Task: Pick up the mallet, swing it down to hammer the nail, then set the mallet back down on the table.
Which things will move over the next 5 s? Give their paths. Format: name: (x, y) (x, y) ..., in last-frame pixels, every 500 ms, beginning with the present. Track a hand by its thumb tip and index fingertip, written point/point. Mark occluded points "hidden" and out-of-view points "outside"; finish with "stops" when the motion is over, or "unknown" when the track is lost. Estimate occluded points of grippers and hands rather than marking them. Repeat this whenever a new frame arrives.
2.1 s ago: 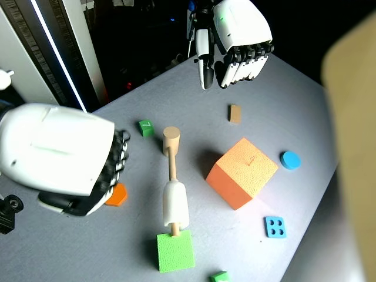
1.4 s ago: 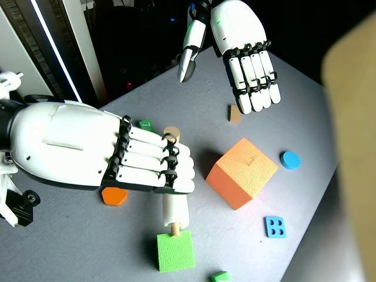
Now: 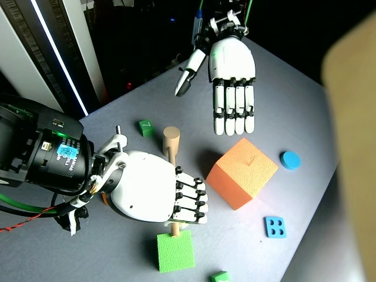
wooden mallet with white grip: (174, 185) (174, 185) (175, 185) (175, 185) (175, 185) (179, 185) (173, 185) (164, 182) (153, 182) (139, 184) (150, 182)
large green foam cube: (176, 251) (176, 251) (176, 251) (176, 251) (176, 251) (177, 251) (172, 252) (168, 252) stops
left robot hand: (160, 176)/(204, 186) (161, 180)/(204, 188) (163, 185)/(204, 191) (165, 188)/(204, 193) (166, 189)/(201, 194) (169, 188)/(197, 193) (166, 187)/(184, 190) (159, 182)/(173, 186) (148, 180)/(163, 186) (135, 179)/(152, 188) (152, 179)/(167, 191)
right robot hand: (177, 95)/(219, 133) (183, 101)/(225, 139) (189, 108)/(231, 146) (193, 114)/(236, 151) stops

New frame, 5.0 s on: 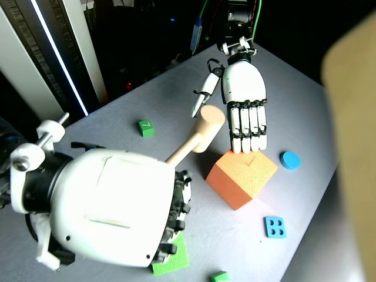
wooden mallet with white grip: (150, 182) (165, 189) (200, 175) (229, 164) (235, 170) (234, 179) (226, 183) (203, 196) (200, 198) (189, 190) (155, 182)
small orange nail: (251, 161) (251, 161) (251, 161) hidden hidden hidden hidden hidden hidden hidden (246, 167)
left robot hand: (152, 179)/(167, 191) (170, 187)/(186, 202) (202, 172)/(216, 184) (231, 161)/(246, 172) (237, 166)/(252, 177) (235, 175)/(250, 186) (228, 178)/(242, 190) (205, 191)/(217, 204) (203, 193)/(214, 206) (191, 185)/(205, 197) (158, 175)/(171, 185)

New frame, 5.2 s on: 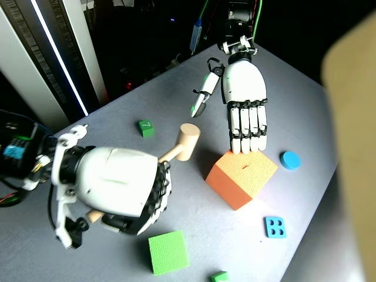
wooden mallet with white grip: (141, 178) (161, 160) (164, 164) (162, 169) (160, 170) (156, 174) (152, 177) (153, 182) (158, 187) (162, 192) (162, 192)
left robot hand: (144, 170)/(157, 180) (163, 154)/(176, 162) (166, 158)/(179, 165) (164, 160)/(186, 170) (161, 158)/(198, 179) (158, 158)/(200, 179) (154, 159)/(202, 179) (148, 156)/(201, 175) (139, 153)/(198, 168) (124, 152)/(186, 165) (82, 162)/(140, 176)
right robot hand: (192, 116)/(236, 153) (199, 115)/(246, 150) (201, 107)/(251, 145) (203, 105)/(255, 141) (201, 105)/(251, 142) (200, 105)/(251, 142) (200, 105)/(250, 142) (200, 104)/(251, 142) (201, 103)/(252, 141) (203, 101)/(252, 135) (207, 95)/(244, 110)

